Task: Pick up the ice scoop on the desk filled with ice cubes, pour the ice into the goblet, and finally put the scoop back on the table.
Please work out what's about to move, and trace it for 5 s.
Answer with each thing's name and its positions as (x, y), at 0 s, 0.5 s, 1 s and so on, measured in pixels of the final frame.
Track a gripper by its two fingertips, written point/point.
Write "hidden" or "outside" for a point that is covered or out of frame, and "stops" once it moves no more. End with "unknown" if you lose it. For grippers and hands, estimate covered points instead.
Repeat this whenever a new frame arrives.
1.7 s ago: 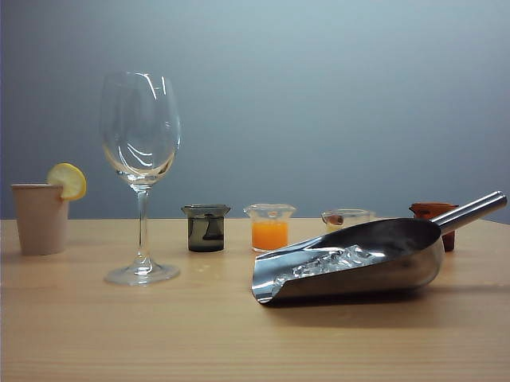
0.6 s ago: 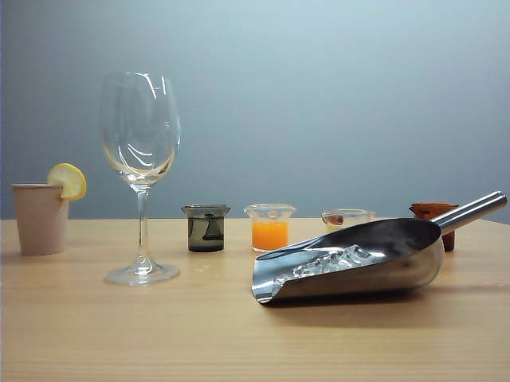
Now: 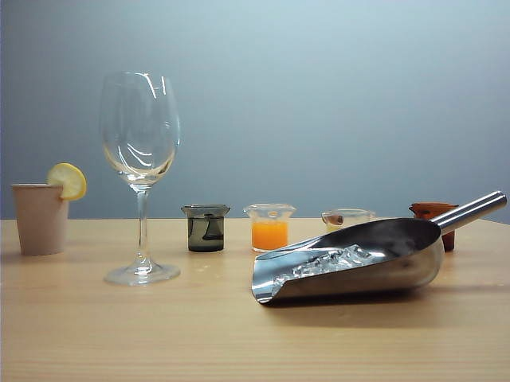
metal ice scoop: (368, 256) (368, 256) (368, 256) (368, 256) (367, 257) (366, 257) (366, 257) (367, 258) (363, 244) (348, 198) (325, 138)
clear ice cubes: (330, 267) (330, 267) (330, 267) (330, 267) (330, 268) (331, 269) (331, 269) (335, 271) (332, 258) (317, 211) (300, 147)
robot's right gripper: outside outside outside (476, 195)/(478, 198) (452, 163)/(493, 235) (460, 199)/(497, 257) (437, 193)/(469, 248) (446, 212)/(455, 228) (447, 210)/(452, 220) (429, 163)/(432, 173) (401, 116)/(404, 125)

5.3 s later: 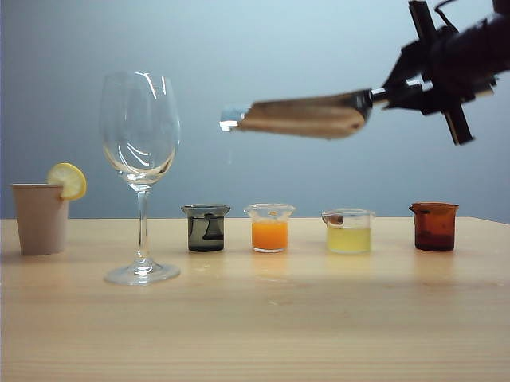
metal ice scoop: (311, 113) (303, 68) (271, 56) (253, 61) (251, 60) (246, 59) (237, 61) (238, 60) (240, 51) (245, 56) (295, 59)
clear ice cubes: (288, 119) (281, 71) (250, 59) (232, 64) (229, 65) (220, 67) (195, 81) (161, 115) (143, 137) (139, 143) (139, 144)
robot's left gripper: outside outside outside (69, 17)/outside (93, 17)/(96, 15) stops
robot's right gripper: (383, 98)/(386, 106) (369, 57)/(372, 65) (338, 49)/(340, 58) (320, 54)/(323, 62) (314, 54)/(317, 62) (307, 49)/(311, 56) (302, 50)/(305, 57) (302, 49)/(305, 57) (302, 39)/(306, 46) (300, 42)/(304, 49) (312, 32)/(317, 39)

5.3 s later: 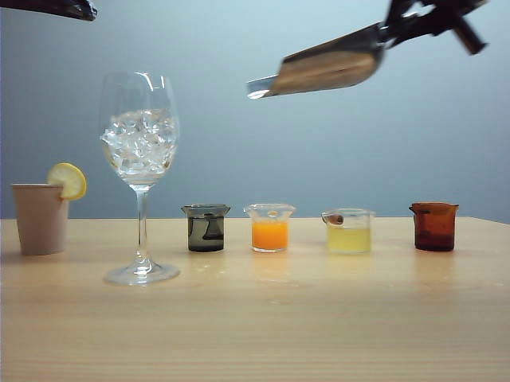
metal ice scoop: (330, 62) (471, 61) (508, 107) (508, 174) (508, 214) (508, 229) (508, 234) (508, 228) (508, 220) (508, 222) (508, 226)
robot's left gripper: (94, 17)/(97, 14) (94, 17)/(97, 14) outside outside outside outside outside outside outside outside outside
robot's right gripper: (384, 40)/(390, 47) outside outside outside outside outside outside outside outside outside outside

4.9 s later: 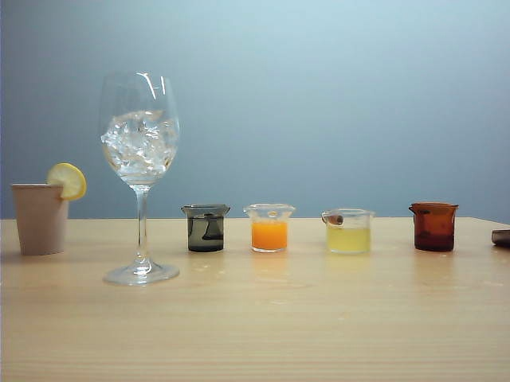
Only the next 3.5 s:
robot's left gripper: outside outside outside (70, 69)/(73, 66) (72, 163)/(74, 161) (71, 164)/(74, 163) outside/(1, 141) outside

